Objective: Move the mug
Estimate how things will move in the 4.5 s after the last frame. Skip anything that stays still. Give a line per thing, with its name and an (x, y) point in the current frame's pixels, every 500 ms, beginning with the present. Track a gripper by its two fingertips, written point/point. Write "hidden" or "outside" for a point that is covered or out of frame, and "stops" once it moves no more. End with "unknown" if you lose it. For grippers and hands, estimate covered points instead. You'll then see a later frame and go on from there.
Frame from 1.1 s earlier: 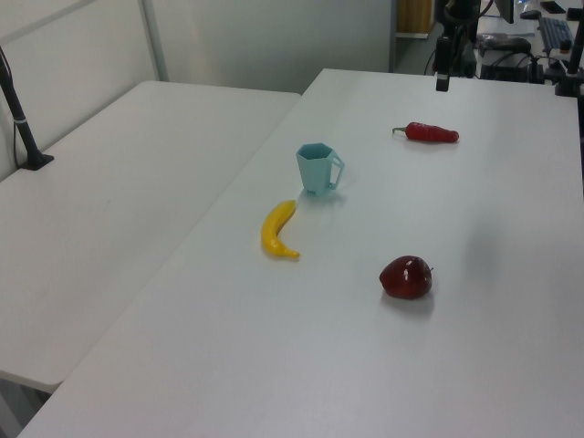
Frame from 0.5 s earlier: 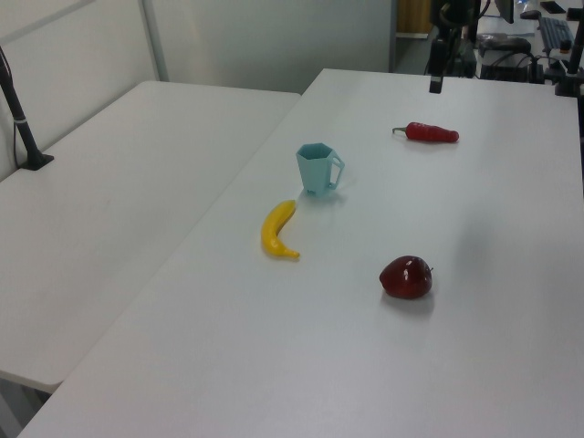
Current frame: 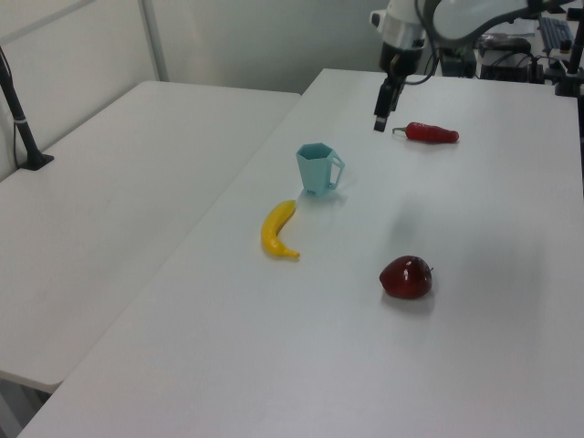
light teal hexagonal mug: (318, 169) (318, 169) (318, 169) (318, 164) (324, 153) (371, 146) (421, 179) (431, 189) stops
gripper: (393, 109)/(382, 128) (356, 145)/(345, 165) (345, 165)/(336, 181) (341, 172)/(338, 177) (342, 156)/(339, 162) (397, 149)/(394, 154) (447, 180)/(445, 185) (459, 184)/(455, 195) (466, 146)/(460, 168) (463, 62)/(455, 81)

